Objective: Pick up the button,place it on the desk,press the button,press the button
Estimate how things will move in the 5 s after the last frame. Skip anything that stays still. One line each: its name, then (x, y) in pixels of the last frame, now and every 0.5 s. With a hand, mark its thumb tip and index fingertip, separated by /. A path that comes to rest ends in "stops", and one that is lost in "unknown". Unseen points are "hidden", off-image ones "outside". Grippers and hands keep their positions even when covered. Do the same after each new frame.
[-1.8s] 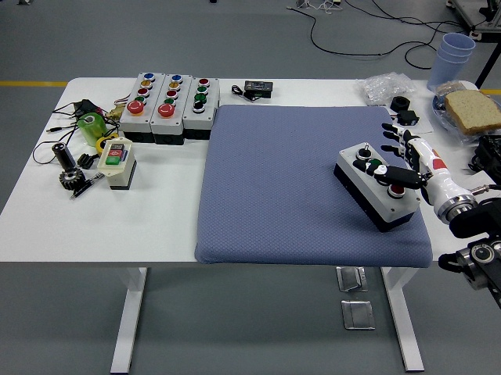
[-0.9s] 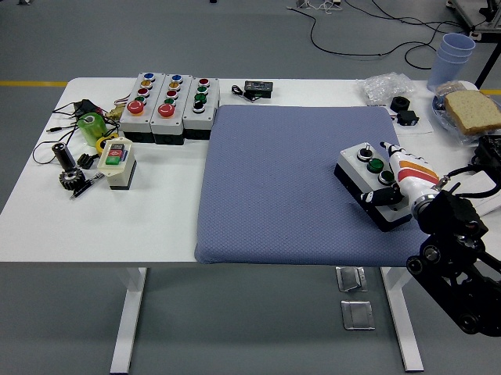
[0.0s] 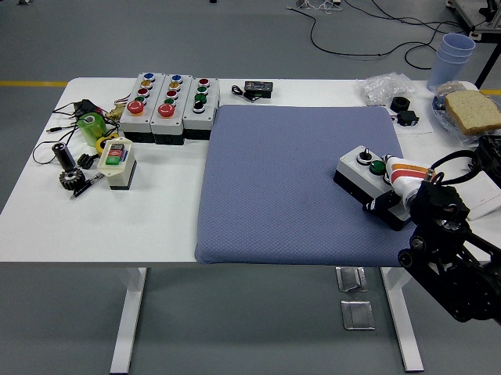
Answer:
grey four-button control box: (379, 187) (344, 174) (306, 182) (289, 198) (291, 198) (295, 198) stops
white and black robot hand: (364, 208)/(384, 157) (332, 199)/(344, 141) (303, 209)/(296, 150) (294, 225)/(272, 169) (297, 224)/(273, 170) (300, 222)/(273, 167) (300, 213)/(267, 152) (308, 180)/(288, 109) (339, 178)/(323, 148) (337, 193)/(323, 168) (334, 204)/(321, 184)

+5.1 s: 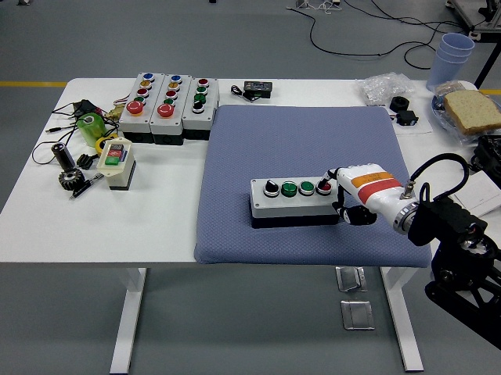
white and black robot hand: (333, 204)/(320, 185) (339, 191)/(325, 181) (341, 191)/(328, 181) (341, 191)/(328, 182) (340, 192)/(328, 182) (336, 187)/(323, 177) (335, 191)/(323, 183) (333, 194)/(322, 185) (330, 192)/(319, 183) (319, 192)/(306, 183) (316, 193)/(304, 185)

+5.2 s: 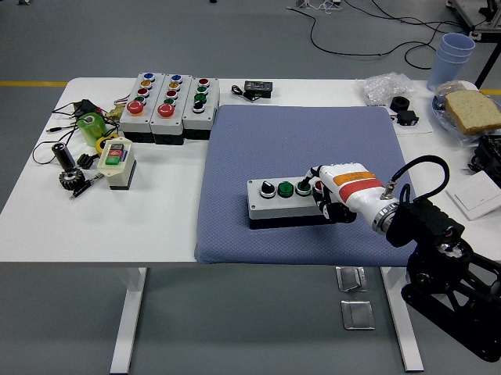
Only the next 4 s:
white and black robot hand: (315, 194)/(303, 185) (317, 194)/(305, 184) (337, 135)/(330, 102) (390, 116)/(407, 82) (433, 142)/(417, 117) (445, 142)/(431, 123) (445, 139)/(431, 120) (447, 138)/(432, 118) (445, 142)/(430, 123)

